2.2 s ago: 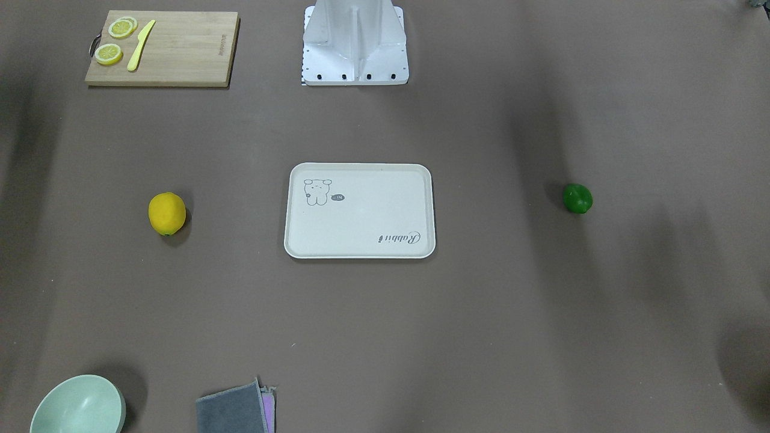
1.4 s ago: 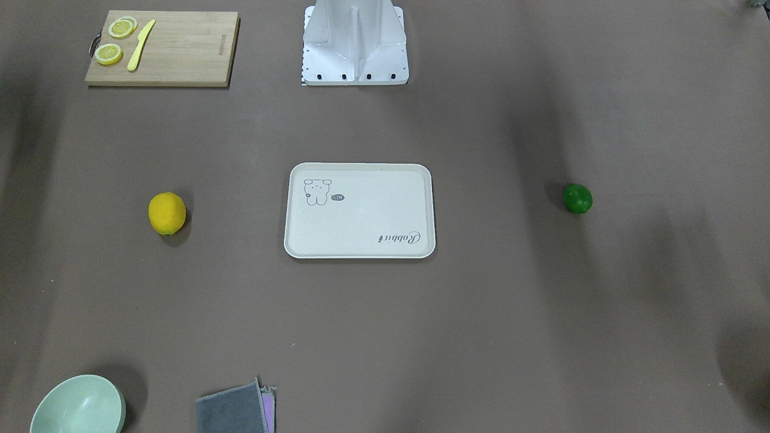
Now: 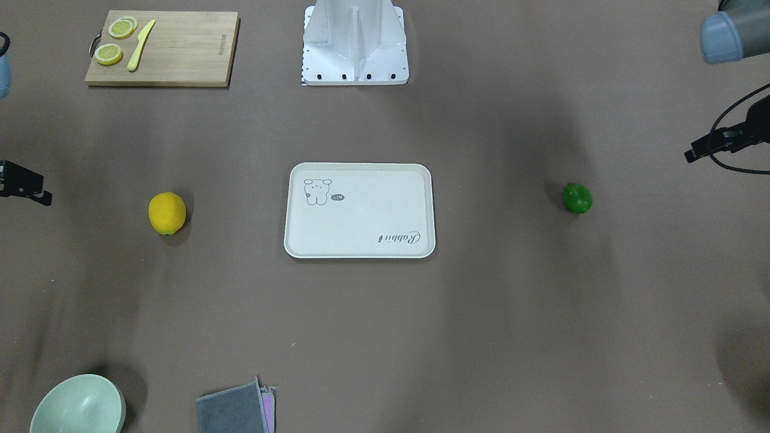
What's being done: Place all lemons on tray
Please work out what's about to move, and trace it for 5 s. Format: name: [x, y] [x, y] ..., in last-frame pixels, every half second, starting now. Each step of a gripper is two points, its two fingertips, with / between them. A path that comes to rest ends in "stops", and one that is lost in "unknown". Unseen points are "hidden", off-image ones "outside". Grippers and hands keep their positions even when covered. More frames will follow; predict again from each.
yellow lemon: [167, 213] [167, 213] [167, 213] [167, 213] [168, 213] [170, 217] [179, 221] [220, 228] [260, 235] [296, 230] [309, 214]
green lime: [577, 198] [577, 198] [577, 198] [577, 198] [577, 198] [577, 198] [580, 195] [602, 176] [624, 158] [639, 143] [605, 139]
robot's left gripper: [693, 160]/[653, 168] [647, 169]/[608, 177] [617, 184]/[579, 192] [608, 193]/[571, 201] [603, 195]/[566, 202] [598, 200]/[564, 206] [588, 202]/[568, 206] [590, 191]/[571, 194] [630, 164]/[610, 167] [657, 147]/[634, 152] [624, 144]/[600, 149]
robot's right gripper: [86, 204]/[36, 215] [135, 213]/[88, 225] [166, 209]/[121, 222] [182, 204]/[139, 217] [189, 203]/[149, 215] [186, 205]/[153, 215] [191, 213]/[161, 223] [227, 222]/[198, 239] [270, 234]/[248, 260] [302, 218]/[286, 246] [313, 202]/[300, 230]

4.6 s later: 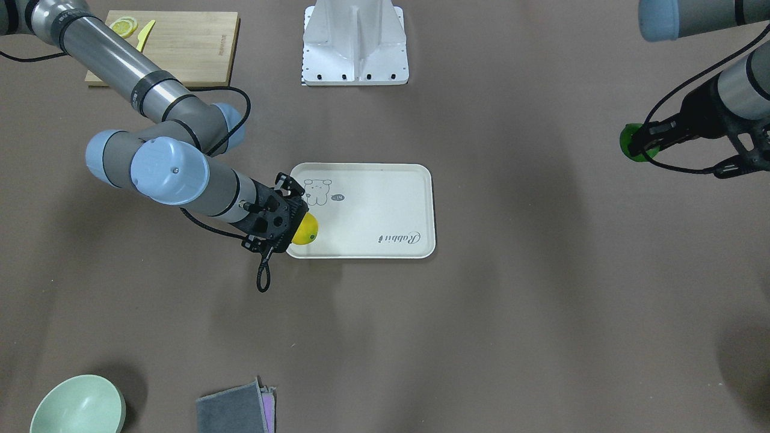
yellow lemon: [301, 226] [310, 214] [315, 213] [321, 212] stops
green lime: [639, 142] [598, 140] [546, 153] [494, 166] [444, 181] [417, 191] [406, 197] [397, 202] stops
robot's left gripper: [656, 147]/[633, 151] [615, 143]/[590, 148] [549, 147]/[525, 153] [499, 168]/[477, 175] [453, 183]/[432, 191] [424, 199]/[404, 207] [412, 203]/[392, 209] [409, 203]/[385, 210] [442, 205]/[401, 216] [555, 208]/[513, 215] [664, 198]/[621, 202]
robot's right gripper: [305, 215]/[289, 244] [314, 201]/[301, 228] [315, 196]/[303, 223] [310, 193]/[291, 233] [280, 208]/[257, 249] [216, 234]/[183, 271] [144, 240]/[103, 272] [53, 250]/outside outside outside outside

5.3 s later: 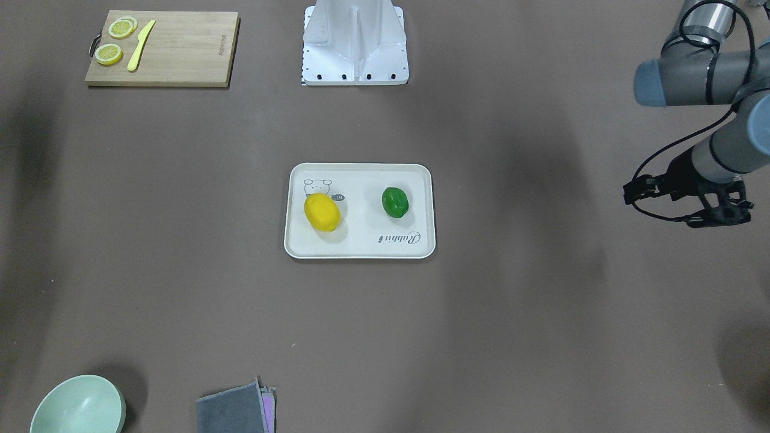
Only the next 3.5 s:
robot's left gripper: [698, 185]/[657, 186] [732, 157]/[693, 156] outside/[732, 156] outside outside stops

